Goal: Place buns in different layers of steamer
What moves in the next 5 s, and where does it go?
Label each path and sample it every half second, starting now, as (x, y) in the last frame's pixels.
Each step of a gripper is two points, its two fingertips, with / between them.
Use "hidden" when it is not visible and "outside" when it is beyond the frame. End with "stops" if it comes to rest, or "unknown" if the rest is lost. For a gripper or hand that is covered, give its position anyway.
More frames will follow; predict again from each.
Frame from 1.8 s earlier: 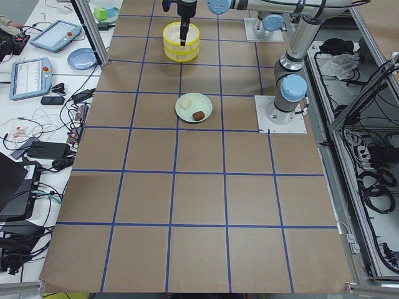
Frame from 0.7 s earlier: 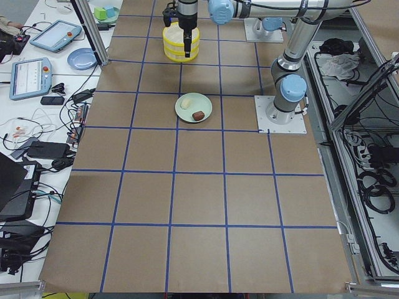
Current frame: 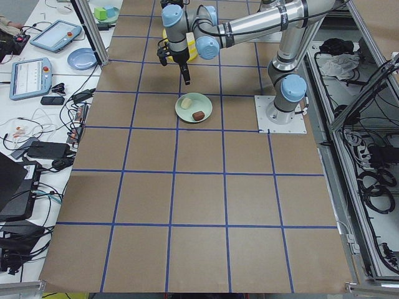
white bun: (186, 103) (186, 103) (186, 103) (186, 104) (183, 97) (179, 85) (175, 69) (174, 49) hidden hidden hidden
yellow steamer layer: (181, 37) (182, 33) (183, 29) (188, 10) (192, 1) (194, 1) (196, 0) (197, 0) (197, 0) (192, 4) (188, 8)
right gripper: (188, 85)/(188, 81) (188, 94)/(188, 90) (188, 103)/(189, 100) (185, 104)/(187, 101) (182, 98)/(184, 94) (177, 86)/(179, 82) (174, 69)/(176, 66) (174, 49)/(176, 46) (176, 47)/(178, 43) (176, 53)/(178, 50) (176, 60)/(178, 57)

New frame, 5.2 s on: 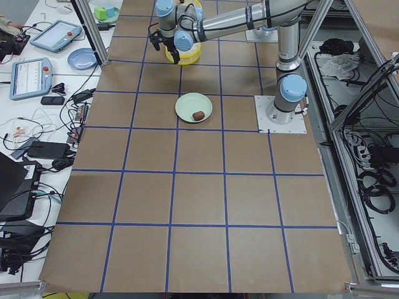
brown bun: (198, 116) (198, 116) (198, 116) (199, 116) (199, 115) (197, 112) (188, 93) (179, 74) hidden hidden hidden
yellow steamer layer: (186, 10) (181, 25) (179, 36) (180, 38) (182, 39) stops
right gripper: (176, 64)/(178, 60) (186, 86)/(188, 83) (194, 103)/(195, 100) (195, 108)/(196, 105) (196, 113)/(197, 109) (195, 114)/(197, 110) (187, 94)/(188, 90) (178, 74)/(180, 71) (175, 59)/(177, 56) (175, 47)/(177, 43) (176, 42)/(178, 38)

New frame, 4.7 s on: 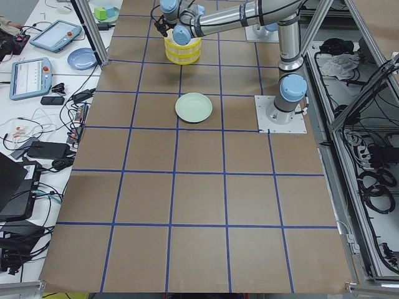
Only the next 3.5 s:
right gripper: (175, 42)/(177, 39) (177, 42)/(179, 38) (178, 42)/(180, 39) (179, 46)/(181, 42) (181, 50)/(181, 46) (183, 53)/(183, 49) (187, 52)/(187, 48) (192, 51)/(192, 47)

